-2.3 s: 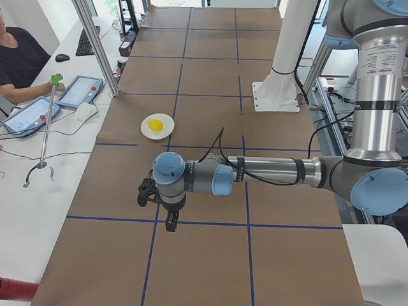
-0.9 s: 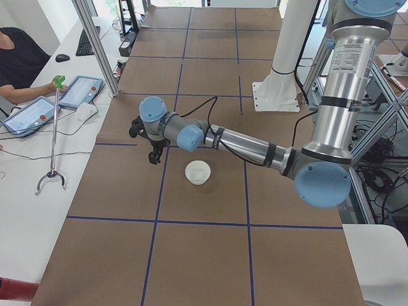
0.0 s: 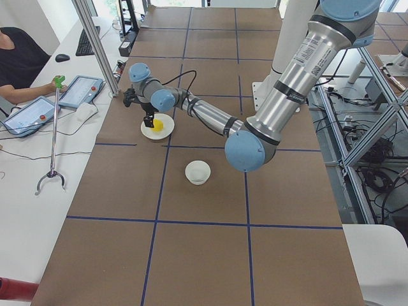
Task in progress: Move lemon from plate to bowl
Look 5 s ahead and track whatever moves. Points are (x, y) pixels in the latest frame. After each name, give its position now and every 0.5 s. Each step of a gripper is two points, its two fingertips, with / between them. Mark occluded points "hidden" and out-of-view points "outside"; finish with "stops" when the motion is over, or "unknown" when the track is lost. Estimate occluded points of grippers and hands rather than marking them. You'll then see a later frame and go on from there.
yellow lemon: (156, 125) (156, 125) (156, 125) (156, 125) (156, 125) (155, 125) (159, 129) (174, 144) (184, 155) (190, 162) (196, 168)
black robot gripper: (149, 126)/(152, 120) (147, 126)/(151, 120) (149, 128)/(152, 122) (150, 130)/(153, 124) (152, 132)/(154, 126) (150, 130)/(153, 125) (156, 135)/(158, 129) (172, 151)/(173, 145) (183, 162)/(185, 156) (190, 169)/(192, 162) (198, 175)/(198, 168)

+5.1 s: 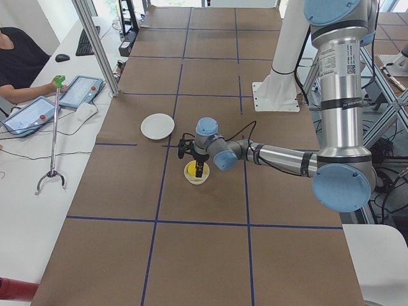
black robot gripper: (199, 177)/(200, 170) (191, 177)/(194, 169) (185, 183)/(189, 175) (180, 199)/(184, 191) (175, 216)/(179, 206) (178, 220)/(181, 210) (181, 224)/(183, 213) (184, 228)/(185, 217) stops

